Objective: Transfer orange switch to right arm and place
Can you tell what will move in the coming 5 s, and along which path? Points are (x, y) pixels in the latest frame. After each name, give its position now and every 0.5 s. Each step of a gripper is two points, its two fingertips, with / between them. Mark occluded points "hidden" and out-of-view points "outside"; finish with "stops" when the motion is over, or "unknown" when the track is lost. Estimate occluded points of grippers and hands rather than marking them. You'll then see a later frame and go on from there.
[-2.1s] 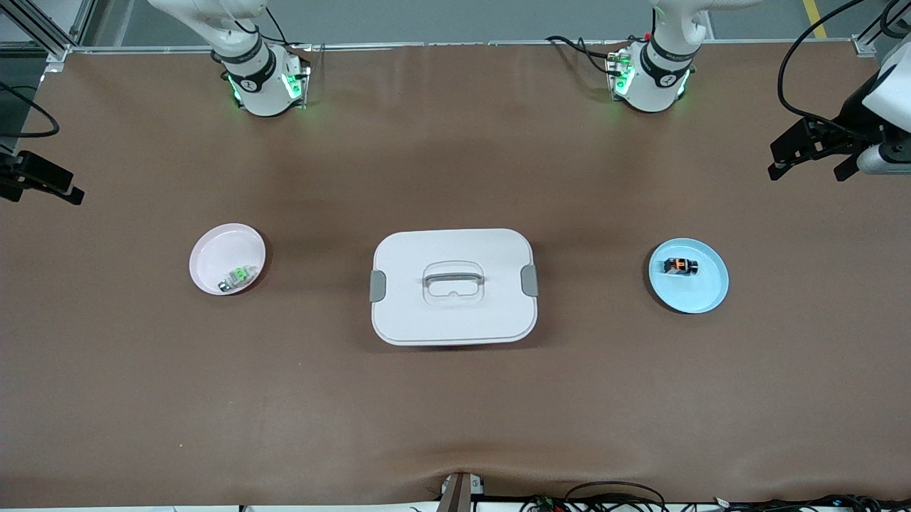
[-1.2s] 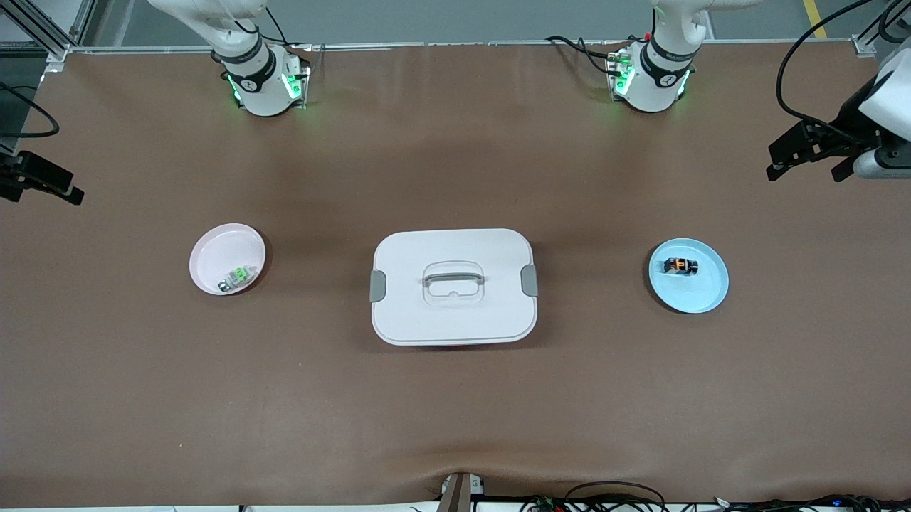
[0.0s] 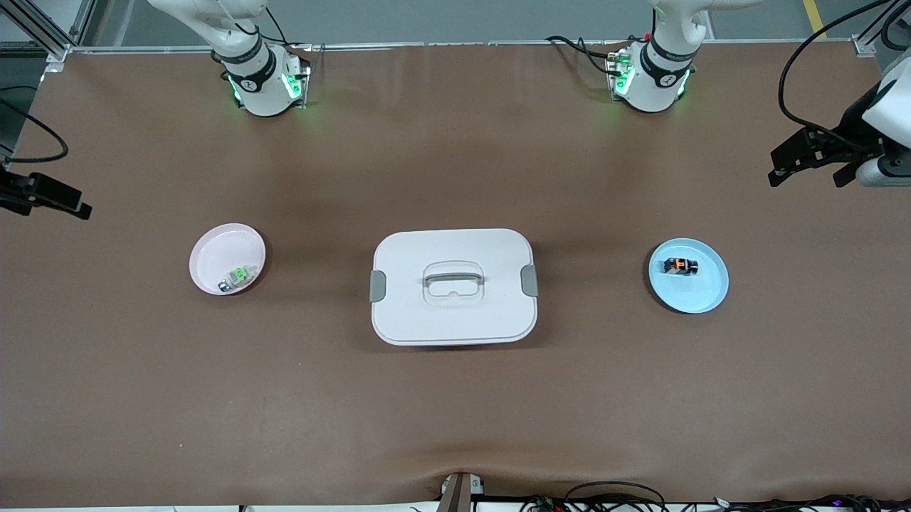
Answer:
robot's left gripper: (773, 182)/(832, 183) (758, 200)/(814, 201) (730, 234)/(779, 233) (699, 258)/(742, 257) (678, 258)/(716, 257) (670, 263)/(706, 262) (666, 263)/(702, 263) (664, 263)/(699, 262) (667, 264)/(693, 264) (668, 267)/(695, 267) (680, 262)/(708, 259)
robot's right gripper: (32, 210)/(87, 214) (39, 233)/(92, 237) (40, 235)/(94, 239) (41, 238)/(94, 242) (41, 238)/(94, 242) (43, 239)/(95, 243) (47, 241)/(99, 245) (63, 251)/(111, 256) stops

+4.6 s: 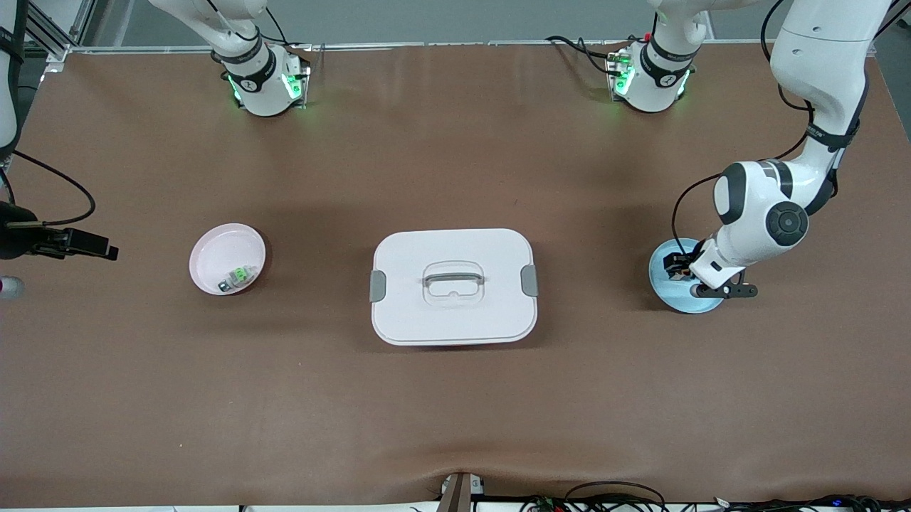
orange and black switch: (682, 266) (689, 253) (675, 237) (635, 223) (571, 210) (524, 200) (488, 192) (451, 185) (429, 167) (417, 156) (417, 156)
robot's left gripper: (670, 269)/(697, 269) (682, 253)/(711, 250) (685, 230)/(712, 218) (629, 222)/(652, 200) (564, 216)/(581, 185) (515, 207)/(524, 171) (481, 209)/(482, 170) (446, 201)/(443, 161) (415, 175)/(415, 137) stops
robot's right gripper: (66, 253)/(114, 254) (65, 251)/(111, 253) (66, 251)/(112, 252) (66, 251)/(112, 252) (80, 245)/(119, 246) (132, 229)/(156, 226) (172, 196)/(184, 190) (255, 169)/(274, 158) (313, 152)/(339, 129) (340, 147)/(369, 120) (377, 158)/(409, 133)

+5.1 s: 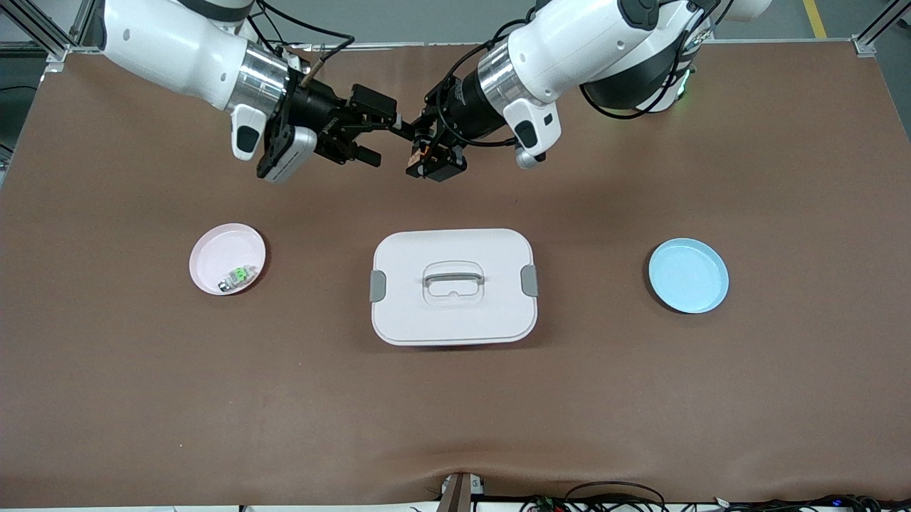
orange and black switch: (417, 156) (417, 156) (417, 156) (417, 156) (416, 156) (399, 168) (325, 190) (258, 215) (236, 236) (223, 248) (221, 247)
robot's left gripper: (410, 172)/(411, 134) (410, 172)/(411, 134) (410, 172)/(411, 134) (410, 172)/(411, 134) (409, 171)/(410, 133) (419, 184)/(419, 133) (441, 202)/(444, 153) (489, 209)/(509, 170) (590, 234)/(614, 200) (665, 247)/(702, 231) (736, 262)/(778, 258)
robot's right gripper: (383, 161)/(415, 136) (400, 172)/(433, 150) (415, 175)/(438, 159) (422, 172)/(437, 162) (420, 170)/(435, 160) (395, 177)/(411, 168) (321, 201)/(337, 186) (252, 222)/(267, 206) (227, 249)/(237, 231) (218, 261)/(224, 244) (224, 255)/(229, 240)

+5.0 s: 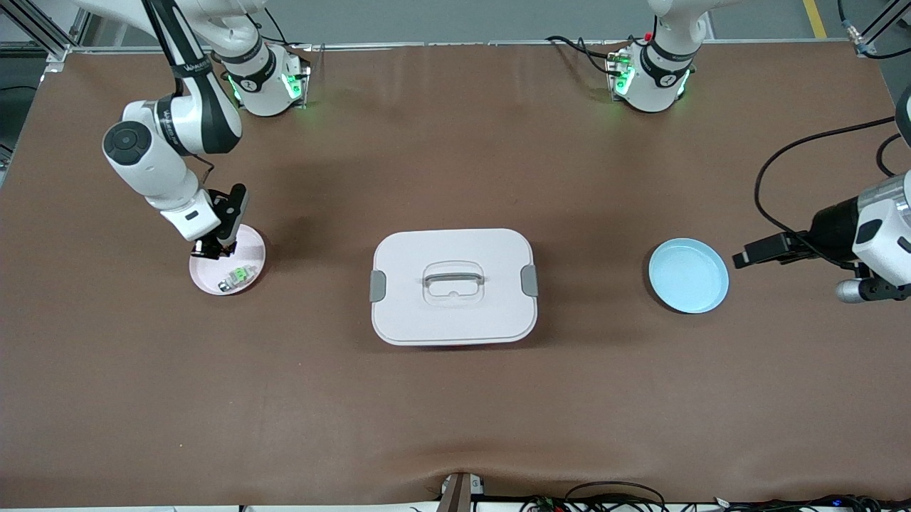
robot's left gripper: (736, 262)/(778, 258) (793, 246)/(840, 246) (792, 220)/(843, 219) (790, 208)/(844, 207) (771, 212)/(826, 215) (775, 221)/(832, 225) (786, 219)/(846, 220) (772, 215)/(831, 216) (780, 213)/(841, 215) (782, 212)/(844, 213) (775, 204)/(834, 206)
robot's right gripper: (224, 255)/(229, 240) (220, 253)/(224, 238) (224, 258)/(229, 244) (226, 260)/(231, 245) (218, 267)/(229, 234) (177, 267)/(190, 228) (132, 258)/(158, 219) (101, 249)/(138, 215) (58, 237)/(106, 211) (59, 214)/(113, 216) (29, 206)/(88, 213)

